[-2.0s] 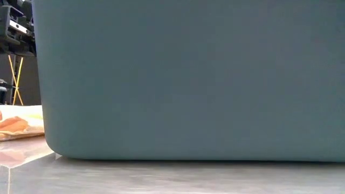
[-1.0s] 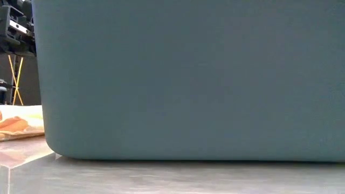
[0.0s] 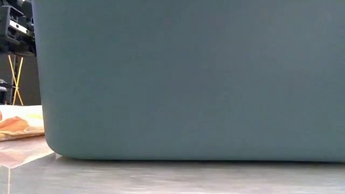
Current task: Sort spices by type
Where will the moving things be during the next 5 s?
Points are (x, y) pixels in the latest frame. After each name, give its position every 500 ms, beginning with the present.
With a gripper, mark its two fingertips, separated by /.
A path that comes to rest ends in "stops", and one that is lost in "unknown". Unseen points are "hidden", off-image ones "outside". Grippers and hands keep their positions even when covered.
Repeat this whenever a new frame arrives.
gripper: (54, 46)/(46, 43) (57, 46)/(49, 43) (57, 35)/(49, 32) outside outside outside outside outside outside outside outside

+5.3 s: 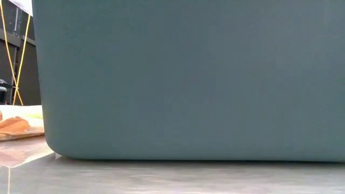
orange and white cloth: (23, 122) (20, 113) (18, 110) (17, 110) (17, 110) (17, 110) (17, 110) (17, 110) (17, 110) (19, 113) (23, 123)

